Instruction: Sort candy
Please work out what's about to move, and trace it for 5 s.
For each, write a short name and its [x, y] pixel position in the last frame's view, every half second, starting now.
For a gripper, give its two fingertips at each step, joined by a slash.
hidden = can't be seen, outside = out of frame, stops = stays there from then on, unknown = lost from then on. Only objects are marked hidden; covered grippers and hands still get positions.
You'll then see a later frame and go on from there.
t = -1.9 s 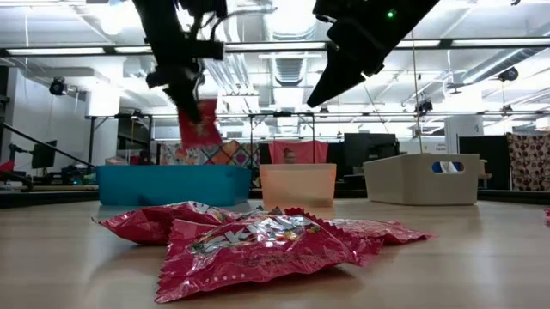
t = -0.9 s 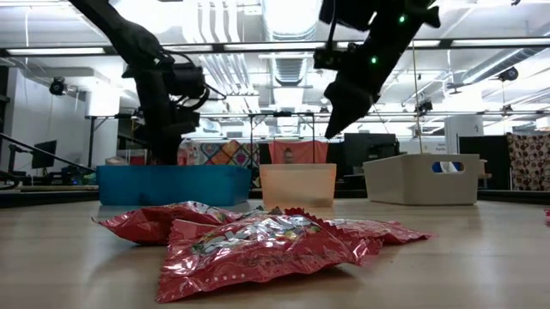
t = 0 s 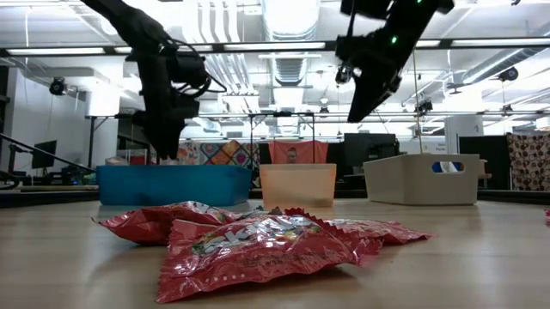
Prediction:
robot's left gripper: [164, 157]/[171, 157] [192, 123]/[198, 121] [229, 100]/[229, 92] [210, 119]/[207, 110] [211, 118]/[209, 109] [214, 116]/[212, 107] [213, 116]/[211, 107] [191, 113]/[191, 102] [145, 111]/[147, 100] [107, 113]/[114, 101] [17, 118]/[35, 111]
robot's right gripper: [351, 121]/[355, 121] [400, 113]/[407, 117] [461, 116]/[464, 122] [534, 152]/[534, 154] outside outside [525, 174]/[525, 174] [386, 123]/[386, 123] [393, 158]/[394, 158] [386, 159]/[392, 156] [381, 159]/[391, 154]

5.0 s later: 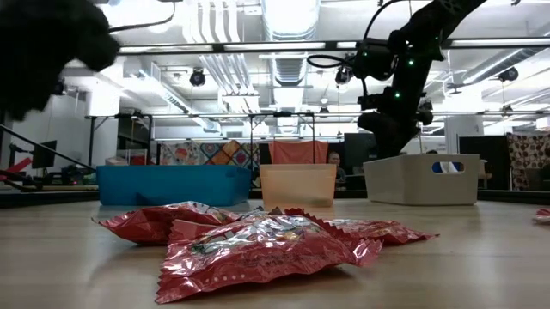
silver wrapped candy: hidden hidden hidden hidden hidden [220, 56] [256, 99] [291, 142] hidden hidden hidden
robot's left gripper: [17, 118]/[35, 111] outside outside outside [39, 177]/[40, 176] [223, 55]/[223, 53] [287, 90]/[288, 89] [295, 144]/[298, 144] [295, 148]/[301, 147] [302, 137]/[308, 135] [317, 93]/[322, 87]
robot's right gripper: [381, 159]/[391, 154] [381, 159]/[392, 155] [381, 159]/[392, 155] [381, 159]/[392, 155] [381, 159]/[391, 155] [347, 138]/[355, 139] [350, 106]/[358, 111] [366, 95]/[371, 104] [432, 108]/[436, 118] [488, 113]/[496, 123] outside

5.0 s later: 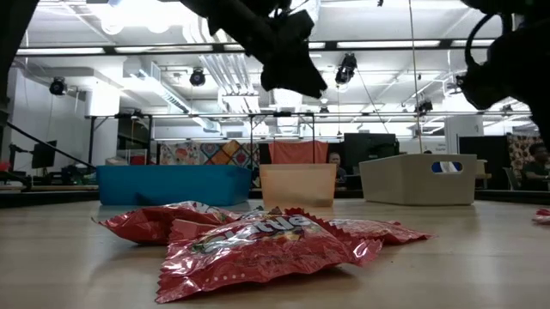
red Skittles packet: [546, 215] [546, 215] [541, 215] [518, 201] [388, 102] [359, 143] [346, 177] [359, 202] stops
robot's left gripper: [317, 93]/[322, 87] [305, 28]/[306, 17] [265, 15]/[263, 0] [259, 37]/[256, 23] [282, 56]/[281, 44] [318, 69]/[321, 58] [311, 82]/[316, 73] [304, 83]/[309, 75] [273, 37]/[276, 28] [268, 39]/[271, 31] [266, 45]/[269, 38]
robot's right gripper: outside outside outside [529, 200]/[528, 200] [389, 102]/[389, 102] [344, 68]/[344, 68] [342, 67]/[342, 67] [352, 115]/[352, 115] [358, 171]/[358, 170] [355, 183]/[355, 183] [356, 194]/[356, 194]

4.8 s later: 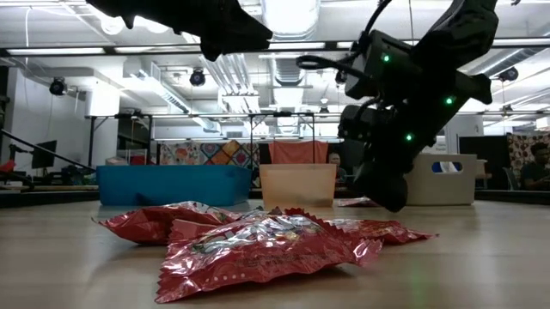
beige plastic bin: [418, 179] [417, 179] [415, 179] [412, 179] [410, 179] [409, 179] [419, 179] [429, 179] stops
robot's left gripper: [267, 43]/[270, 36] [266, 45]/[269, 38] [266, 45]/[269, 38] [266, 49]/[268, 42] [265, 49]/[268, 42] [265, 49]/[268, 42] [264, 54]/[266, 47] stops
robot's right gripper: [357, 193]/[357, 193] [357, 200]/[357, 200] [360, 209]/[360, 209] [346, 202]/[346, 202] [373, 192]/[373, 192] [407, 144]/[407, 144] [431, 167]/[431, 167] [411, 164]/[411, 164] [378, 137]/[378, 137] [367, 176]/[367, 176] [367, 207]/[367, 207]

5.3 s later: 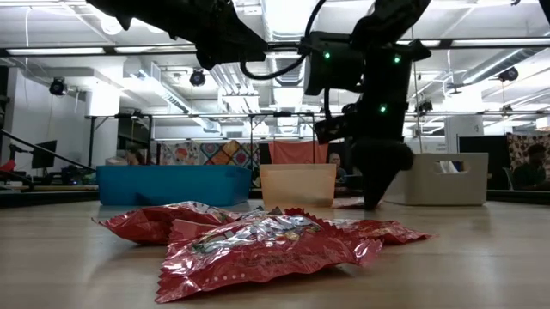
robot's left gripper: [263, 56]/[265, 48] [263, 52]/[266, 44] [264, 49]/[266, 39] [264, 48]/[266, 39] [277, 86]/[277, 81] [319, 154]/[319, 154] [324, 190]/[324, 190] [330, 208]/[330, 208] [326, 213]/[326, 213] stops
robot's right gripper: [372, 211]/[372, 211] [367, 201]/[367, 201] [363, 199]/[363, 199] [358, 199]/[358, 199] [379, 140]/[379, 140] [432, 153]/[432, 153] [426, 158]/[426, 158] [404, 161]/[407, 164] [381, 194]/[399, 203] [361, 202]/[378, 209] [346, 194]/[353, 195]

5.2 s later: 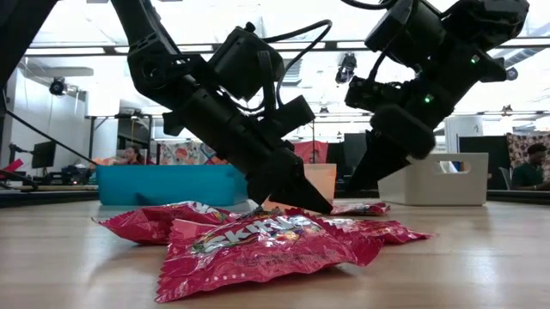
red Skittles packet: [358, 209] [357, 206] [356, 203] [356, 200] [335, 169] [283, 115] [259, 89] hidden hidden hidden hidden
robot's left gripper: [323, 217]/[323, 217] [322, 217]/[322, 217] [322, 217]/[322, 217] [318, 207]/[318, 207] [294, 154]/[294, 154] [237, 112]/[237, 112] [169, 84]/[169, 84] [135, 79]/[135, 79] [129, 77]/[129, 77] [139, 94]/[139, 94] [147, 95]/[147, 95]
robot's right gripper: [348, 192]/[350, 189] [361, 207]/[361, 197] [367, 239]/[366, 228] [363, 214]/[362, 212] [345, 168]/[345, 168] [287, 86]/[287, 86] [253, 92]/[254, 93] [225, 130]/[225, 130] [272, 131]/[272, 131] [302, 136]/[300, 139] [295, 170]/[294, 173]

